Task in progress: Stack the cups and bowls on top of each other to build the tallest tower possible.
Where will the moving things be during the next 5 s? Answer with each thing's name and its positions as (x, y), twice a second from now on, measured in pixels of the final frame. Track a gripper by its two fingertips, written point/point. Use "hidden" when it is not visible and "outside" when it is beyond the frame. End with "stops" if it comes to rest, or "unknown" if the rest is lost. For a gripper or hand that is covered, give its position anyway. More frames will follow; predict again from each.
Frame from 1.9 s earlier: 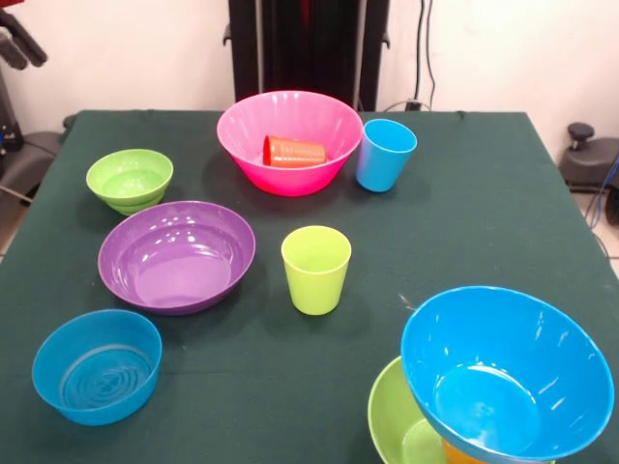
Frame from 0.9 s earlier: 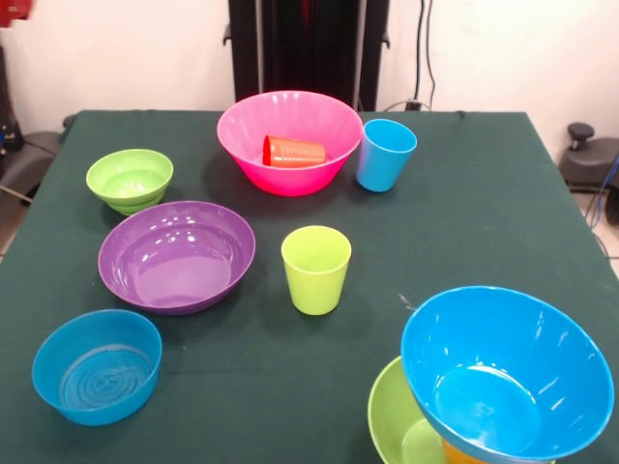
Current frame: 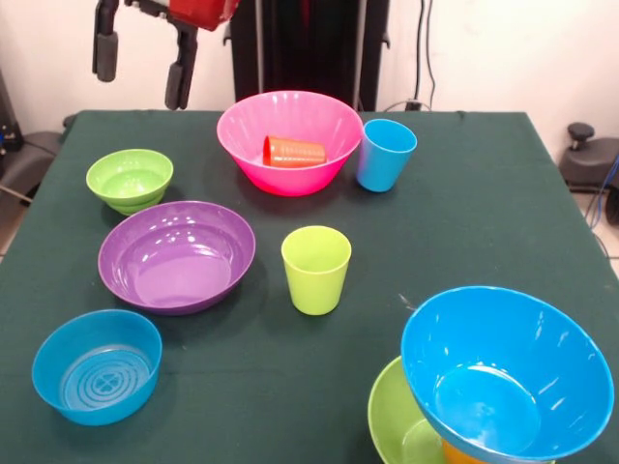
gripper: (171, 107)/(120, 85) (148, 97)/(98, 72) (124, 130)/(85, 100) (171, 164)/(137, 132) (227, 192)/(196, 158) (236, 195)/(206, 161) (181, 184)/(156, 148) (172, 200)/(150, 164) (203, 232)/(182, 201) (213, 202)/(195, 172) (226, 179)/(210, 156)

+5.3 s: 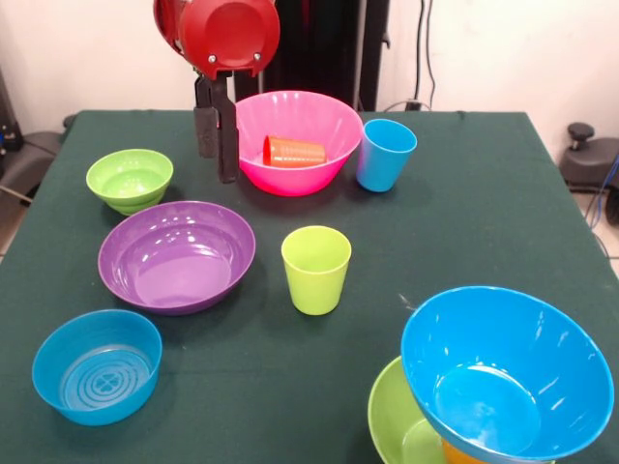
gripper: (223, 179)/(208, 160) (238, 196)/(222, 180) (258, 203)/(238, 188) (301, 206)/(275, 192) (326, 213)/(296, 201) (287, 224)/(260, 213) (272, 230)/(247, 217) (278, 243)/(252, 229) (287, 244)/(260, 229) (294, 237)/(266, 223) (294, 236)/(270, 221)

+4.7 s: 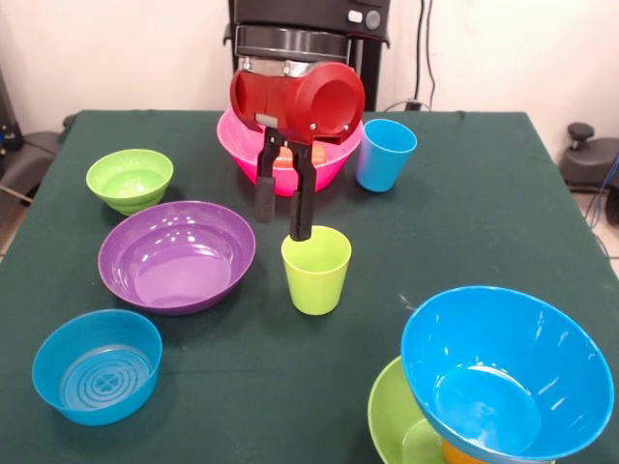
lime green cup: (316, 269) (316, 269) (316, 269) (316, 269) (316, 269) (317, 270) (330, 262) (314, 269) stops
gripper: (294, 237)/(267, 223) (297, 236)/(273, 221) (301, 241)/(277, 226) (300, 263)/(277, 248) (292, 286)/(274, 270) (295, 294)/(280, 277) (322, 277)/(305, 259) (345, 239)/(324, 217) (336, 240)/(314, 219) stops

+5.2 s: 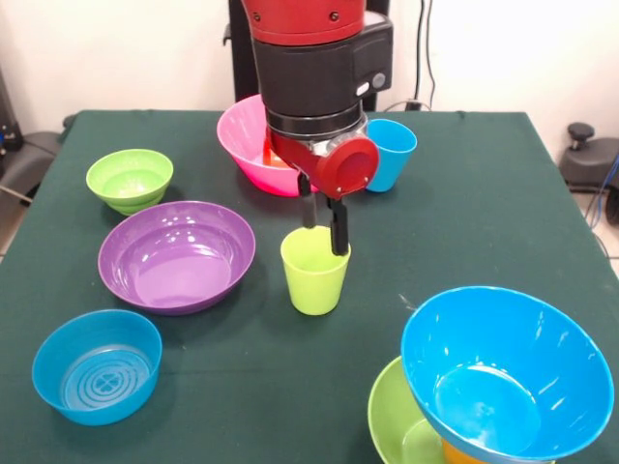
lime green cup: (315, 269) (315, 269) (315, 269) (315, 269) (315, 269) (315, 269) (315, 269) (317, 268) (318, 261) (310, 250) (300, 245)
gripper: (335, 253)/(313, 232) (323, 262)/(300, 243) (314, 258)/(292, 239) (306, 252)/(284, 233) (312, 255)/(290, 236) (321, 247)/(301, 228) (328, 236)/(309, 217) (328, 232)/(309, 212) (318, 233)/(300, 213) (300, 231)/(284, 210) (287, 220)/(287, 219)

